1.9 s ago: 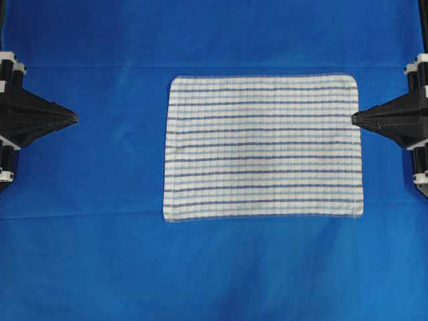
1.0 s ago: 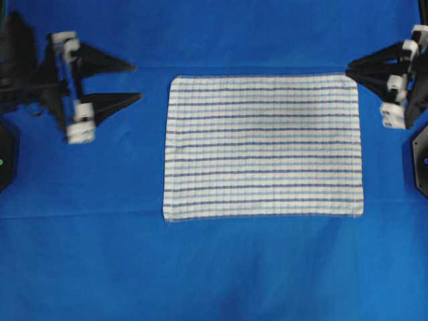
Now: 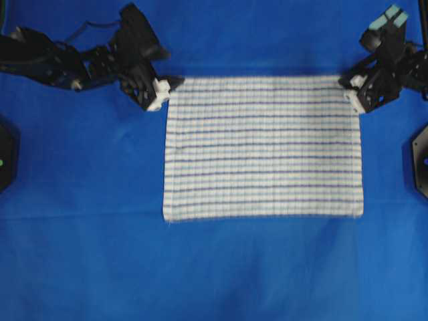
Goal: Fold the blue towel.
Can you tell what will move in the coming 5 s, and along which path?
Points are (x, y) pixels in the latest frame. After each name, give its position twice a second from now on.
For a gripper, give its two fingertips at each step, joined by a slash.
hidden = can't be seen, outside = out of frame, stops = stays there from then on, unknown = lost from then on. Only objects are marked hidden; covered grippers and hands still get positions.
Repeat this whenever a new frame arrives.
blue-striped white towel: (263, 147) (263, 144) (263, 143) (263, 143) (264, 164) (263, 177) (263, 179) (263, 179) (263, 179) (263, 179) (263, 169)
robot's left gripper: (172, 53)/(187, 81) (183, 71)/(184, 74) (185, 73)/(186, 75) (186, 71)/(187, 74) (182, 126)/(182, 129) (173, 178)/(172, 181) (170, 185)/(170, 188) (172, 164)/(168, 198) (172, 135)/(173, 166) (176, 130)/(178, 159) (179, 142)/(180, 149)
robot's right gripper: (337, 86)/(358, 66) (342, 80)/(351, 72) (344, 73)/(353, 65) (348, 76)/(356, 67) (359, 126)/(365, 115) (362, 167)/(365, 154) (356, 181)/(360, 169) (350, 194)/(359, 159) (347, 156)/(363, 125) (345, 152)/(363, 123) (350, 147)/(357, 135)

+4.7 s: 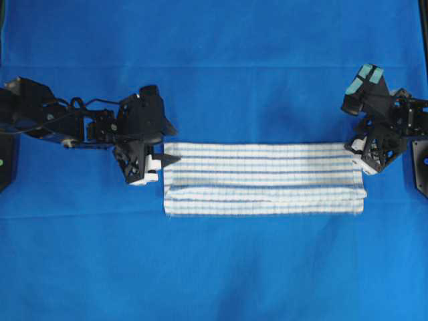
blue-striped white towel: (263, 179) (264, 162) (265, 145) (266, 128) (270, 128) (274, 127) (277, 125) (288, 125) (305, 132) (299, 134) (279, 135)
robot's left gripper: (178, 132)/(181, 160) (180, 144)/(180, 147) (178, 140)/(178, 143) (172, 124)/(173, 128) (171, 130)/(171, 134) (216, 182)/(215, 186) (265, 212)/(264, 217) (293, 217)/(293, 222) (330, 227)/(330, 232) (289, 222)/(288, 226) (265, 216)/(265, 222)
robot's right gripper: (345, 155)/(363, 127) (350, 146)/(356, 135) (347, 137)/(353, 126) (361, 116)/(367, 104) (365, 106)/(372, 94) (337, 60)/(346, 50) (294, 27)/(303, 17) (279, 18)/(289, 8) (314, 28)/(323, 18) (272, 37)/(280, 26) (253, 37)/(261, 26)

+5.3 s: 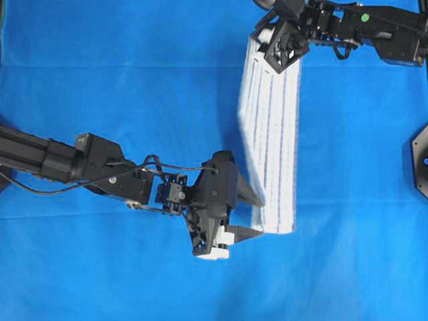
blue-striped white towel: (271, 136) (263, 137) (259, 137) (259, 137) (259, 137) (259, 137) (259, 137) (259, 136) (259, 136) (260, 125) (260, 113)
robot's left gripper: (266, 205)/(264, 236) (244, 140)/(243, 186) (187, 74)/(193, 119) (167, 77)/(172, 122) (193, 66)/(201, 109) (222, 29)/(238, 65) (235, 32)/(251, 64) (239, 46)/(241, 50) (239, 49)/(241, 52) (235, 31)/(237, 34) (237, 20)/(239, 23)
robot's right gripper: (245, 44)/(262, 21) (254, 55)/(271, 21) (306, 102)/(316, 64) (318, 119)/(326, 81) (316, 96)/(330, 60) (299, 60)/(320, 30) (290, 63)/(310, 37) (294, 57)/(302, 46) (293, 56)/(301, 46) (290, 39)/(298, 29) (291, 33)/(300, 22)

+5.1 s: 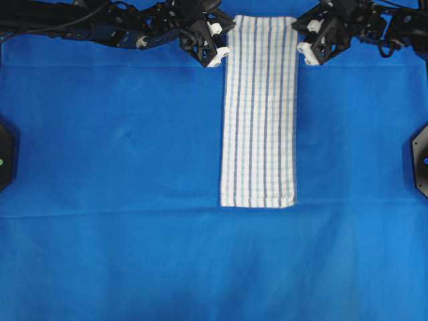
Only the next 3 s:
blue-striped white towel: (260, 112) (260, 122) (259, 149) (259, 157) stops
robot's left gripper: (237, 20)/(239, 23) (236, 44)/(238, 48) (234, 127)/(234, 131) (228, 171)/(228, 175) (230, 186)/(230, 190) (229, 174)/(228, 198) (200, 151)/(199, 181)
robot's right gripper: (292, 29)/(301, 18) (298, 55)/(306, 42) (303, 125)/(307, 110) (300, 171)/(303, 156) (299, 179)/(301, 165) (292, 192)/(297, 156) (308, 168)/(315, 132)

